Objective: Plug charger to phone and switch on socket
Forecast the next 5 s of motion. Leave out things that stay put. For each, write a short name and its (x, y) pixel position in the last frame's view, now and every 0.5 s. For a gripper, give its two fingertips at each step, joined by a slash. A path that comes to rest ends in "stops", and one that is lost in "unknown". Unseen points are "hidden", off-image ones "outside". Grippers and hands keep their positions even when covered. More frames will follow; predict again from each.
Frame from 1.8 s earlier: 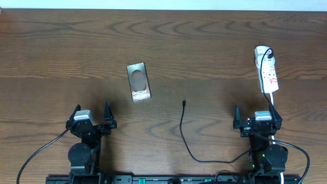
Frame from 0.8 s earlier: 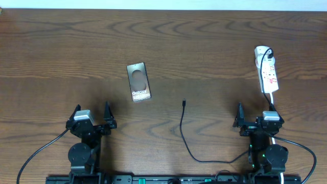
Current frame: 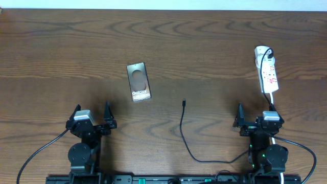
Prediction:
robot's left gripper: (79, 106)/(106, 103) (79, 106)/(106, 103) (68, 101)/(99, 98) (65, 55)/(100, 52) (93, 62)/(121, 59) (120, 67)/(121, 66) (116, 63)/(139, 57) (124, 74)/(147, 71) (127, 81)/(148, 78) (129, 86)/(149, 83) (129, 88)/(148, 84)

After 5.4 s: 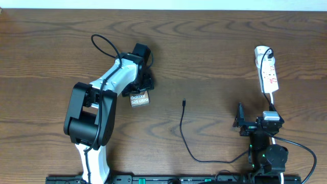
Galaxy smartphone: (137, 87) (137, 92) (137, 93) (137, 93) (138, 93) (138, 93) (139, 92) (138, 92) (137, 92) (136, 93) (138, 95)
robot's left gripper: (129, 94)/(147, 90) (127, 98)/(148, 95) (126, 93)/(149, 91) (127, 94)/(149, 90) (129, 95)/(151, 90) (129, 94)/(151, 90) (129, 94)/(150, 90) (126, 94)/(147, 89) (127, 94)/(146, 90) (128, 94)/(145, 90) (127, 99)/(144, 96)

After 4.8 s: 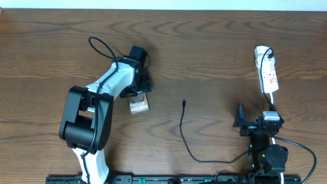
Galaxy smartphone: (136, 94) (139, 97) (146, 93) (154, 93) (160, 94) (161, 93) (163, 88) (177, 64) (173, 60) (177, 63) (165, 81)
robot's left gripper: (127, 94)/(144, 91) (131, 96)/(148, 93) (138, 92)/(155, 88) (148, 93)/(164, 88) (155, 94)/(170, 89) (155, 94)/(170, 88) (157, 90)/(173, 82) (174, 57)/(178, 57) (182, 61)/(183, 60) (186, 64)/(186, 64) (169, 82)/(170, 81)
robot's right gripper: (240, 104)/(268, 105) (233, 105)/(261, 102) (238, 90)/(269, 85) (206, 86)/(219, 83) (166, 96)/(177, 92) (163, 98)/(169, 97) (167, 92)/(167, 92) (180, 73)/(180, 73) (176, 69)/(176, 69) (177, 71)/(179, 69) (194, 77)/(205, 79)

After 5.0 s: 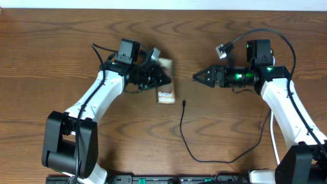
Galaxy smartphone: (165, 81) (155, 88) (150, 91) (147, 94) (147, 94) (147, 94) (147, 94) (147, 94) (147, 94) (147, 94) (148, 84)
black charger cable: (217, 162) (217, 162) (217, 162) (218, 162) (220, 162) (230, 162) (232, 161) (234, 160) (235, 159) stops
robot's left gripper: (169, 82)/(170, 81) (149, 85)/(149, 85) (147, 92)/(149, 92) (147, 92)/(149, 92) (147, 92)/(149, 92) (147, 92)/(149, 92) (147, 92)/(149, 92) (147, 92)/(149, 92) (147, 92)/(149, 92) (147, 91)/(149, 91) (149, 89)/(150, 89)
robot's right gripper: (194, 77)/(205, 79) (191, 99)/(211, 98) (174, 106)/(197, 102) (179, 112)/(189, 112) (183, 111)/(188, 112) (204, 104)/(204, 104) (206, 105)/(215, 107) (206, 102)/(210, 104) (209, 100)/(211, 100) (210, 100)/(210, 100) (211, 97)/(211, 97)

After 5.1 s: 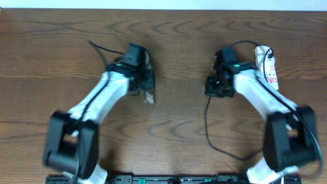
Galaxy smartphone: (148, 82) (151, 53) (156, 40) (160, 39) (165, 41) (167, 40) (169, 39) (155, 47) (129, 64) (120, 69) (120, 68)
black charger cable: (235, 157) (228, 143) (219, 136) (215, 134) (213, 134) (211, 135) (210, 135) (209, 133) (209, 133) (210, 133) (214, 136)
robot's left gripper: (150, 82)/(151, 82) (154, 44)/(155, 44) (161, 35)/(162, 35) (168, 38)/(168, 38) (172, 38)/(172, 38) (178, 39)/(178, 39) (177, 37)/(178, 37) (158, 39)/(158, 39) (130, 61)/(130, 61) (120, 65)/(121, 65) (120, 65)/(121, 65)
robot's right gripper: (210, 92)/(210, 92) (196, 81)/(196, 81) (185, 87)/(185, 87) (178, 92)/(178, 92) (175, 96)/(175, 96) (173, 92)/(173, 92) (173, 87)/(173, 87) (176, 91)/(177, 90) (163, 88)/(181, 87) (151, 79)/(163, 80) (156, 82)/(156, 82)

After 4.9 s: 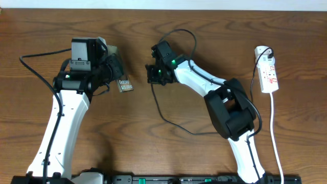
Galaxy smartphone: (119, 69) (128, 64) (133, 62) (134, 62) (134, 62) (134, 62) (135, 61) (140, 52) (151, 48) (168, 45) (184, 42)
black charger cable: (211, 133) (228, 149) (238, 162) (239, 164) (239, 164) (239, 164) (239, 163) (237, 159) (235, 154) (232, 150) (232, 146)
robot's left gripper: (120, 65)/(121, 65) (129, 61)/(129, 60) (136, 59)/(137, 58) (136, 59)/(137, 58) (136, 59)/(137, 59) (136, 59)/(137, 59) (136, 59)/(137, 59) (143, 47)/(143, 46) (151, 43)/(152, 43) (169, 42)/(170, 42) (191, 39)/(191, 39)
robot's right gripper: (151, 79)/(151, 79) (195, 84)/(195, 84) (212, 110)/(212, 110) (209, 107)/(215, 107) (210, 104)/(215, 105) (210, 103)/(212, 103) (210, 104)/(210, 104) (201, 97)/(201, 97) (193, 99)/(193, 99) (194, 102)/(194, 102) (201, 98)/(201, 98)

